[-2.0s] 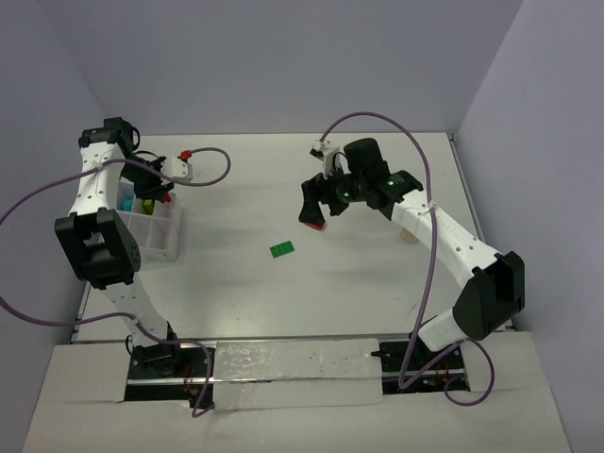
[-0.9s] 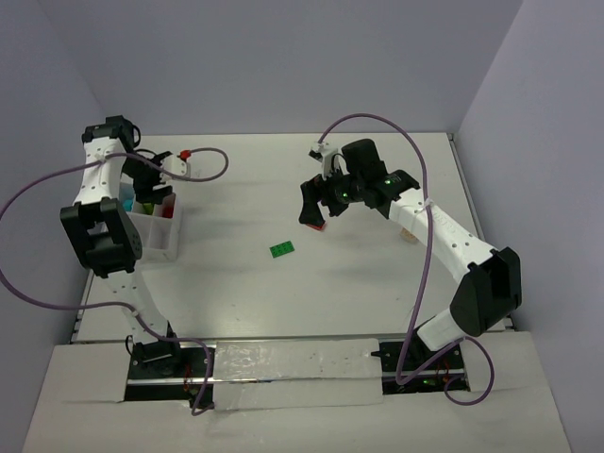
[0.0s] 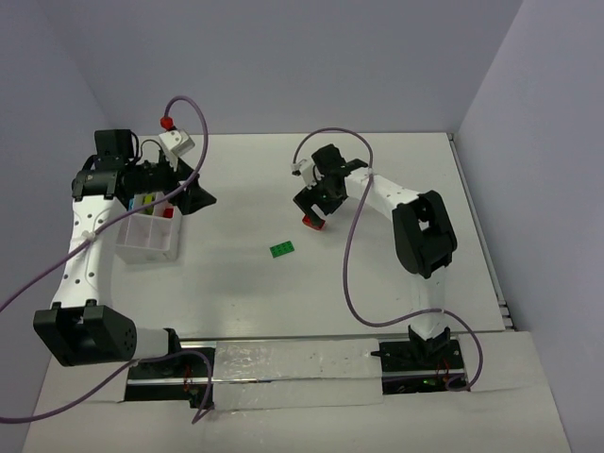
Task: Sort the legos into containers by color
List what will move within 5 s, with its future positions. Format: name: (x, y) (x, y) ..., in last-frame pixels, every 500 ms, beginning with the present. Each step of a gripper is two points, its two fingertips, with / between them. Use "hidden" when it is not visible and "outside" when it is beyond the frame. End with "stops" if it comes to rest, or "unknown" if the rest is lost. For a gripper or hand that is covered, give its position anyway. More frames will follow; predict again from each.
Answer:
larger red lego brick: (314, 223) (305, 221) (296, 218) (274, 240) (273, 242) (272, 243) (268, 241) (218, 214) (178, 203) (169, 209) (168, 208)
robot's left gripper: (201, 176)/(216, 198) (198, 180)/(218, 193) (213, 203)/(228, 221) (248, 217)/(254, 239) (262, 221)/(266, 241) (270, 227)/(274, 245) (271, 235)/(273, 242) (206, 207)/(215, 209) (166, 190)/(178, 190) (158, 192)/(170, 193) (157, 195)/(168, 196)
robot's right gripper: (313, 224)/(331, 206) (316, 227)/(325, 216) (304, 228)/(308, 220) (280, 251)/(280, 243) (280, 253)/(279, 245) (278, 252)/(277, 245) (277, 252)/(277, 243) (290, 228)/(300, 212) (293, 225)/(307, 209) stops

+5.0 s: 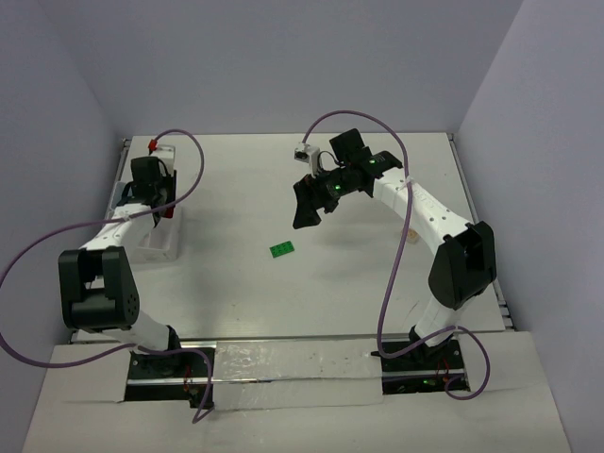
brown lego plate: hidden hidden (418, 211) (418, 211) (418, 211) (418, 211) (410, 209) (308, 187) (263, 192) (242, 200) (234, 207)
robot's left gripper: (157, 195)/(168, 196) (148, 181)/(175, 184) (159, 175)/(188, 181) (181, 184)/(207, 194) (184, 189)/(210, 198) (185, 190)/(210, 199) (185, 190)/(211, 196) (195, 181)/(212, 179) (222, 192)/(233, 189) (238, 195)/(246, 194) (237, 199)/(238, 198)
robot's right gripper: (294, 225)/(308, 210) (295, 225)/(310, 209) (338, 225)/(358, 213) (396, 214)/(420, 204) (409, 222)/(431, 212) (414, 217)/(429, 210) (410, 217)/(418, 213) (312, 189)/(318, 181) (253, 200)/(259, 190) (248, 210)/(253, 199) (242, 220)/(256, 191)

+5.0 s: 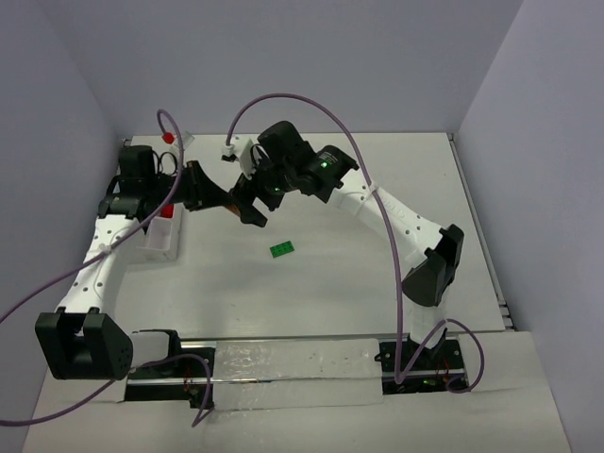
brown lego plate: (233, 208) (147, 209) (122, 221) (111, 226) (123, 233) (123, 233) (123, 233) (123, 233) (123, 233) (123, 233) hidden
brown lego plate: hidden hidden hidden (346, 184) (346, 184) (346, 184) (346, 184) (347, 184) (352, 184) (351, 185) (332, 168)
robot's left gripper: (233, 198)/(235, 198) (140, 199)/(143, 199) (122, 214)/(124, 215) (108, 218)/(115, 218) (99, 209)/(118, 209) (107, 191)/(128, 193) (113, 189)/(134, 191) (112, 185)/(133, 186) (112, 185)/(133, 186) (111, 183)/(133, 184) (137, 183)/(154, 183)
robot's right gripper: (242, 220)/(256, 191) (268, 207)/(286, 184) (275, 212)/(293, 191) (281, 208)/(300, 188) (297, 197)/(318, 181) (326, 190)/(350, 179) (334, 189)/(358, 179) (335, 185)/(359, 177) (342, 183)/(358, 178) (341, 184)/(359, 179) (324, 170)/(342, 170)

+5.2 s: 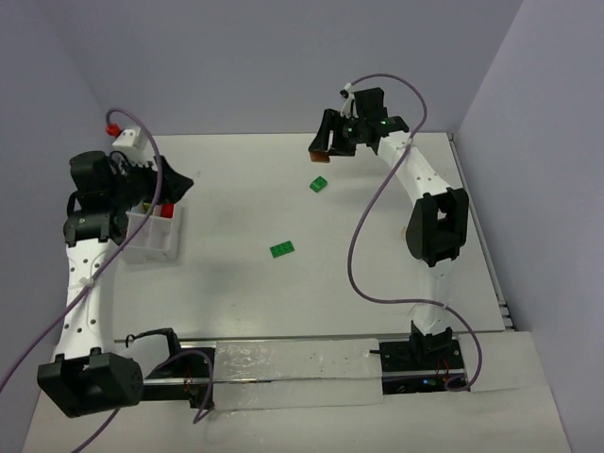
brown lego plate: (320, 156) (278, 173) (271, 176) (268, 182) (267, 181) (211, 192) (134, 210) (117, 227) (122, 235) hidden (123, 237)
robot's left gripper: (173, 177)/(191, 179) (242, 175)/(259, 178) (252, 169)/(268, 171) (257, 173)/(267, 173) (260, 174)/(263, 174) (214, 182)/(217, 183) (115, 204)/(119, 204) (102, 213)/(105, 213) (95, 214)/(110, 214) (170, 196)/(185, 205) (270, 220)/(280, 232)
robot's right gripper: (309, 150)/(326, 154) (270, 163)/(286, 171) (261, 165)/(277, 175) (257, 171)/(273, 181) (258, 170)/(274, 181) (264, 161)/(286, 173) (274, 172)/(298, 172) (279, 178)/(303, 174) (285, 185)/(309, 179) (302, 190)/(328, 185) (353, 191)/(379, 193)

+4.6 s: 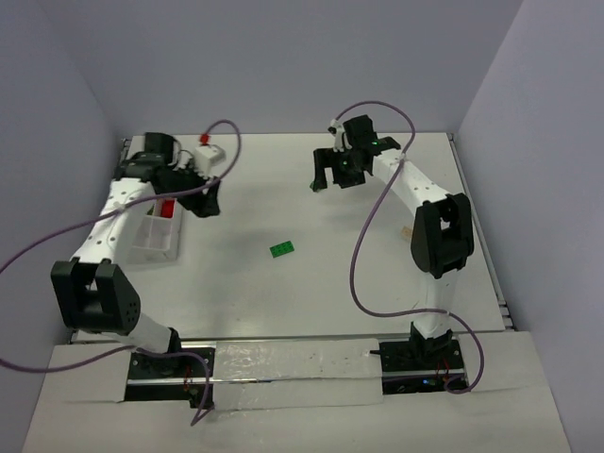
long green lego plate: (281, 249) (281, 249) (281, 249) (283, 253) (255, 226) (205, 205) (141, 217) (138, 225) (140, 238) (141, 243) (141, 243)
robot's left gripper: (207, 201)/(220, 212) (279, 224)/(288, 237) (283, 242)/(292, 255) (285, 247)/(290, 259) (285, 250)/(289, 258) (197, 181)/(207, 185) (134, 207)/(145, 207) (135, 221)/(146, 221) (130, 220)/(151, 220) (128, 208)/(154, 206) (129, 196)/(156, 193)
robot's right gripper: (315, 189)/(341, 186) (362, 189)/(388, 192) (368, 189)/(394, 193) (368, 189)/(394, 193) (370, 188)/(395, 193) (367, 185)/(392, 190) (357, 186)/(382, 190) (357, 182)/(382, 186) (333, 176)/(359, 176) (307, 178)/(335, 183) (307, 182)/(334, 188)

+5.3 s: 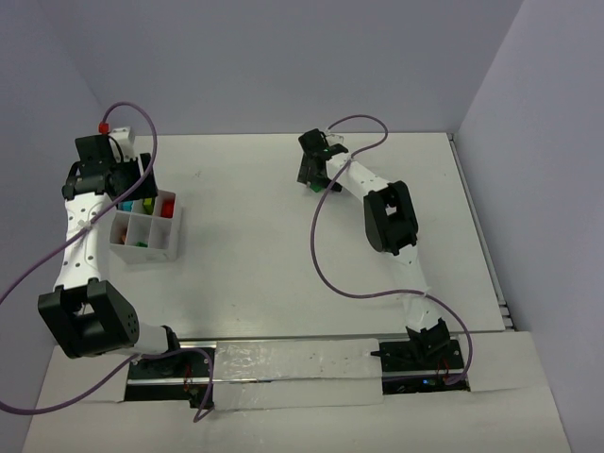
small green lego brick: (318, 184) (321, 187) (329, 192) (304, 181) (255, 210) (238, 218) (233, 219) (173, 216) (144, 232) (143, 239) (142, 240)
robot's left gripper: (130, 192)/(157, 189) (132, 194)/(159, 190) (145, 190)/(175, 188) (188, 200)/(205, 191) (228, 215)/(239, 204) (237, 216)/(243, 210) (235, 215)/(238, 212) (155, 204)/(162, 205) (134, 222)/(142, 222) (126, 222)/(154, 225) (139, 207)/(166, 211)
robot's right gripper: (308, 183)/(334, 189) (318, 184)/(332, 188) (327, 195)/(337, 196) (300, 189)/(310, 186) (253, 224)/(260, 217) (241, 225)/(248, 217) (238, 232)/(257, 208) (266, 218)/(286, 197) (282, 215)/(302, 196) (325, 215)/(347, 200) (390, 227)/(413, 211)

